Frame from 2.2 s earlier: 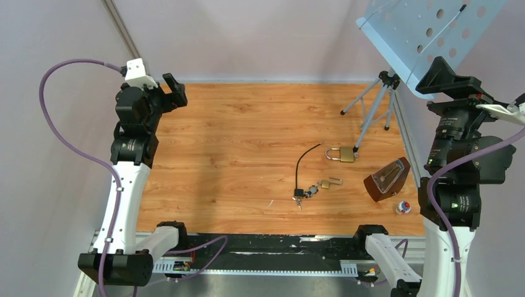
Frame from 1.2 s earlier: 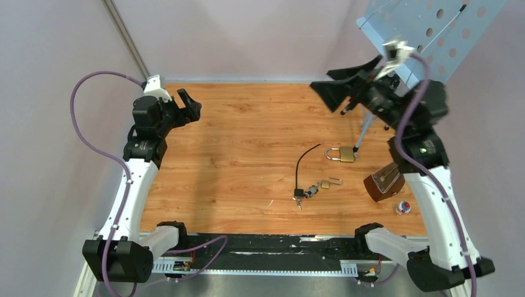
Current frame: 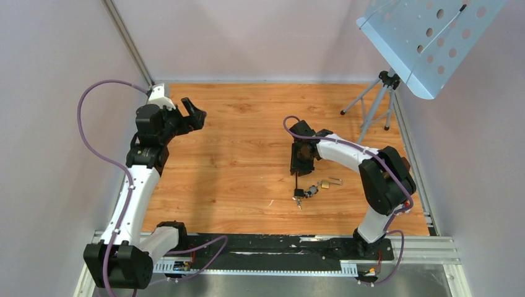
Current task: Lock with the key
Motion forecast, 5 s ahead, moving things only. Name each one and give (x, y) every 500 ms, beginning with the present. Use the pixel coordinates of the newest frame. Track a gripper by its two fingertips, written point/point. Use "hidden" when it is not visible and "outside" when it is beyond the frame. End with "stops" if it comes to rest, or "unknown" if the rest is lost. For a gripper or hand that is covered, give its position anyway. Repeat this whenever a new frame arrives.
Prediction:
black cable lock: (302, 174) (301, 173) (286, 147) (278, 136) (271, 124) (270, 122) (268, 122) (261, 121) (256, 116) stops
small silver keys: (298, 202) (296, 201) (280, 175) (271, 163) (263, 151) (260, 148) (258, 147) hidden (233, 139) hidden hidden
robot's left gripper: (184, 117)/(204, 112) (180, 118)/(201, 113) (199, 129)/(217, 127) (237, 135)/(252, 140) (250, 137)/(266, 141) (260, 136)/(269, 139) (265, 136)/(266, 136) (255, 132)/(257, 133) (242, 128)/(243, 130) (240, 132)/(242, 135) (238, 129)/(239, 132)
robot's right gripper: (292, 174)/(298, 175) (295, 177)/(296, 177) (281, 148)/(282, 148) (270, 125)/(271, 125) (268, 122)/(269, 122) (267, 119)/(267, 119) (266, 120)/(267, 120) (276, 113)/(289, 119) (285, 113)/(294, 104) (286, 119)/(293, 109) (288, 123)/(294, 115)

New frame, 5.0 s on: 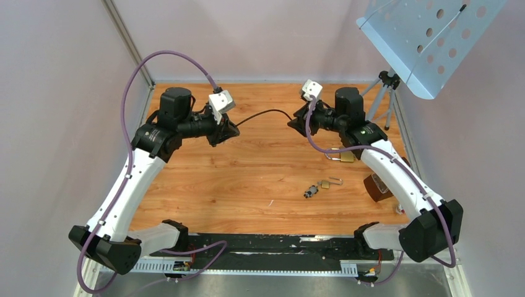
black cable lock: (257, 119) (258, 119) (258, 115) (258, 111) (258, 107) (254, 110) (249, 110) (244, 104) (243, 102) stops
small silver keys: hidden hidden (230, 144) hidden hidden hidden hidden (239, 129) stops
robot's left gripper: (238, 129)/(239, 132) (239, 130)/(241, 133) (241, 130)/(243, 133) (244, 135)/(245, 138) (247, 129)/(249, 132) (250, 134)/(251, 138) (250, 122)/(251, 127) (246, 114)/(248, 118) (244, 112)/(246, 117) stops
robot's right gripper: (288, 123)/(294, 115) (286, 123)/(290, 116) (286, 111)/(287, 111) (287, 103)/(288, 102) (277, 101)/(278, 100) (264, 103)/(264, 102) (251, 113)/(251, 112) (243, 109)/(243, 108) (240, 105)/(240, 104) stops

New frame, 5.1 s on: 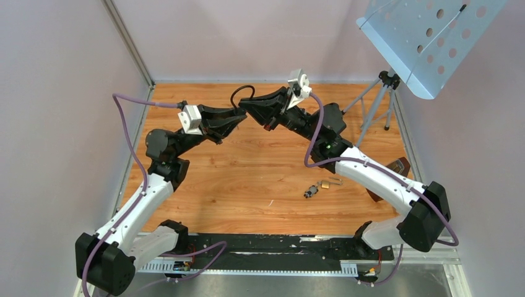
black cable lock: (242, 99) (240, 96) (236, 91) (227, 80) (222, 70) (227, 68) (230, 65) (228, 64) (225, 63) (221, 61) (215, 64)
small silver keys: (238, 126) (238, 124) (236, 121) (231, 115) (231, 108) (235, 106) (237, 105) (236, 103) (234, 102) (232, 100) (227, 100)
robot's left gripper: (244, 110)/(246, 114) (244, 108)/(246, 111) (239, 104)/(242, 106) (232, 99)/(235, 100) (230, 85)/(231, 86) (233, 85)/(234, 86) (239, 85)/(239, 87) (240, 84)/(239, 86) (240, 85)/(240, 87) (238, 80)/(238, 82) (228, 80)/(231, 80)
robot's right gripper: (238, 104)/(239, 103) (237, 104)/(237, 103) (235, 102)/(238, 98) (242, 108)/(252, 95) (240, 116)/(245, 110) (238, 113)/(239, 105) (236, 111)/(236, 104) (235, 109)/(234, 98) (233, 106)/(232, 97) (229, 99)/(229, 98) (223, 96)/(225, 95)

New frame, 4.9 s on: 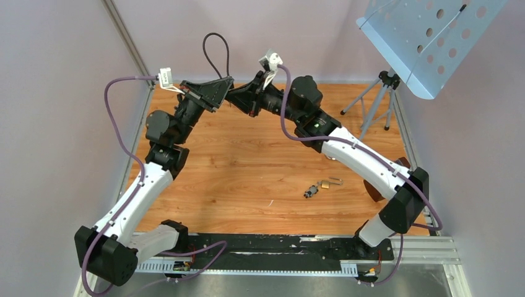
black cable lock: (218, 60) (222, 68) (231, 72) (233, 72) (233, 70) (230, 70) (227, 70) (230, 76) (230, 80) (228, 82) (225, 85)
small silver keys: (231, 98) (231, 104) (237, 110) (239, 110) hidden hidden (236, 110) (241, 116) (245, 117) stops
robot's left gripper: (232, 78)/(233, 78) (236, 89)/(238, 88) (239, 89)/(241, 89) (242, 88)/(243, 89) (244, 90)/(244, 91) (240, 86)/(240, 88) (239, 88)/(240, 89) (243, 97)/(244, 98) (244, 100)/(246, 101) (244, 98)/(246, 99) (244, 103)/(246, 104)
robot's right gripper: (224, 96)/(225, 95) (226, 117)/(241, 100) (249, 117)/(253, 103) (246, 115)/(244, 105) (235, 113)/(233, 102) (230, 104)/(230, 103) (230, 106)/(230, 105) (236, 115)/(236, 114) (239, 117)/(239, 116) (243, 116)/(243, 116) (249, 120)/(249, 119)

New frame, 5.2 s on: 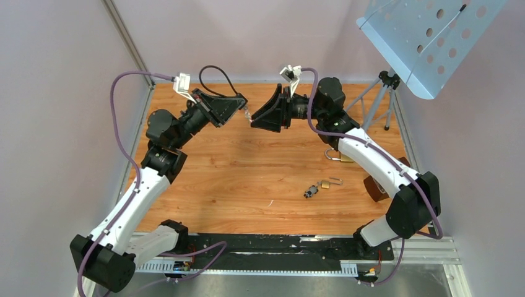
black cable lock: (223, 87) (222, 87) (227, 91) (226, 92) (226, 92) (230, 96) (232, 98) (225, 94) stops
small silver keys: (248, 114) hidden hidden hidden (248, 122) (250, 125) (252, 123) (250, 115) (251, 126) hidden (247, 124)
robot's left gripper: (241, 97)/(243, 98) (241, 95)/(243, 97) (248, 103)/(249, 106) (248, 104)/(249, 107) (248, 105)/(249, 108) (249, 107)/(250, 109) (250, 109)/(251, 111) (243, 103)/(245, 106) (246, 111)/(247, 114) stops
robot's right gripper: (251, 123)/(252, 116) (253, 122)/(254, 107) (242, 123)/(241, 109) (240, 120)/(240, 108) (241, 120)/(241, 115) (245, 124)/(245, 123) (249, 125)/(249, 124) (250, 126)/(251, 111) (244, 122)/(244, 109) (243, 120)/(243, 118) (242, 119)/(242, 118)

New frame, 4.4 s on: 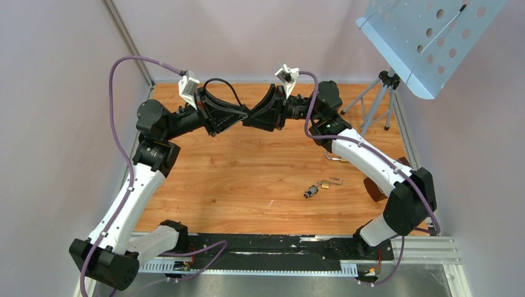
black cable lock: (226, 98) (225, 97) (229, 102) (230, 106) (222, 93) (223, 94) (208, 118) (200, 142) (197, 153) stops
small silver keys: hidden (247, 124) (250, 129) (253, 133) (255, 132) (258, 124) (252, 123) (229, 135) (217, 146) (215, 149) (215, 151)
robot's left gripper: (246, 110)/(247, 113) (245, 108)/(246, 111) (246, 112)/(248, 114) (249, 118)/(250, 121) (241, 99)/(243, 101) (238, 102)/(240, 103) (217, 131)/(219, 130) (213, 150)/(215, 148) (194, 162)/(209, 154) (171, 152)/(191, 141) (170, 146)/(189, 134)
robot's right gripper: (243, 121)/(243, 117) (242, 119)/(242, 118) (246, 124)/(246, 123) (250, 130)/(250, 129) (251, 128)/(251, 128) (256, 121)/(257, 121) (252, 119)/(253, 119) (226, 133)/(227, 132) (216, 141)/(217, 141) (213, 147)/(223, 144) (280, 125)/(291, 127)

